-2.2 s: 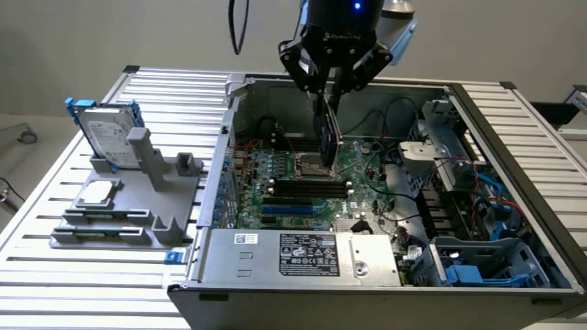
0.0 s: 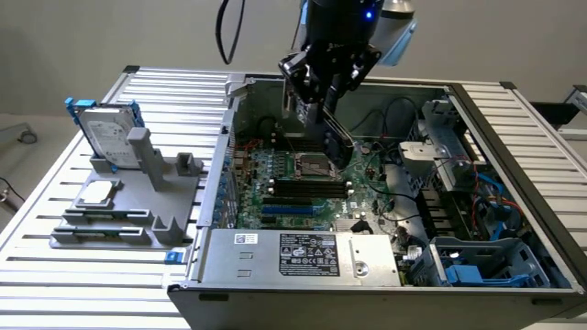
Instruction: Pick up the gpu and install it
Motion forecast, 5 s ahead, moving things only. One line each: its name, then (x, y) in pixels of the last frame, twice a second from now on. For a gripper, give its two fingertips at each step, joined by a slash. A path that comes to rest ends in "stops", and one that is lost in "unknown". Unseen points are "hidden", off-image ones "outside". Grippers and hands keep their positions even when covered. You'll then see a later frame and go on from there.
graphics card with black cooler: (320, 128) (319, 129) (317, 129) (316, 130) (315, 130) (314, 131) (313, 132) (312, 134) (311, 137) (310, 141) (309, 145)
gripper: (324, 114)/(314, 118) (323, 116)/(314, 119) (322, 117)/(313, 121) (321, 118)/(313, 123) (320, 120)/(313, 125) (319, 122)/(313, 128) (318, 124)/(313, 130) (317, 125)/(313, 132) (316, 128)/(313, 135) (315, 131)/(313, 138) (315, 135)/(314, 142)

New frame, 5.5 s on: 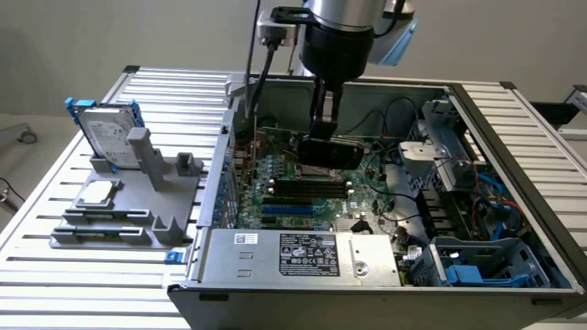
graphics card with black cooler: (308, 149) (307, 153) (305, 157) (302, 159) (299, 164) (297, 169) (295, 173) (292, 178) (289, 181) (288, 183) (287, 185)
gripper: (314, 139)/(314, 146) (313, 144)/(313, 152) (311, 147)/(311, 154) (307, 150)/(307, 158) (306, 154)/(307, 162) (306, 160)/(306, 168) (302, 165)/(302, 173) (298, 168)/(298, 176) (296, 172)/(296, 179) (295, 176)/(295, 184) (294, 177)/(295, 185)

